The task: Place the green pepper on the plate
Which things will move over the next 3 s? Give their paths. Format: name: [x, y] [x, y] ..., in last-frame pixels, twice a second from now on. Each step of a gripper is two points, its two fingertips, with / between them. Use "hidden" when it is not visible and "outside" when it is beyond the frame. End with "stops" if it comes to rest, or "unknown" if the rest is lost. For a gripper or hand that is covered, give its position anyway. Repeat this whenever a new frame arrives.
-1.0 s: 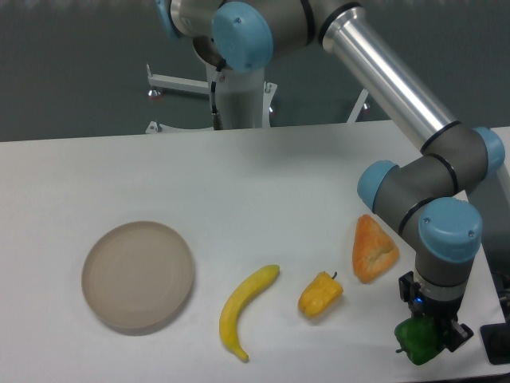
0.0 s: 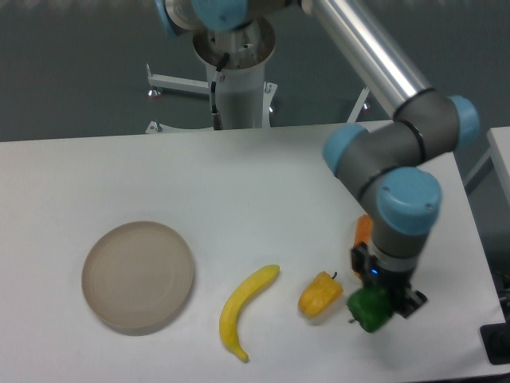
green pepper: [371, 308] [273, 294] [176, 286] [145, 286] [133, 284] stops
gripper: [392, 307]/[373, 289] [289, 278]/[269, 262] [193, 282]/[173, 269] [163, 280]/[142, 270] [148, 278]/[129, 267] [148, 275]/[130, 263] [153, 278]/[117, 256]

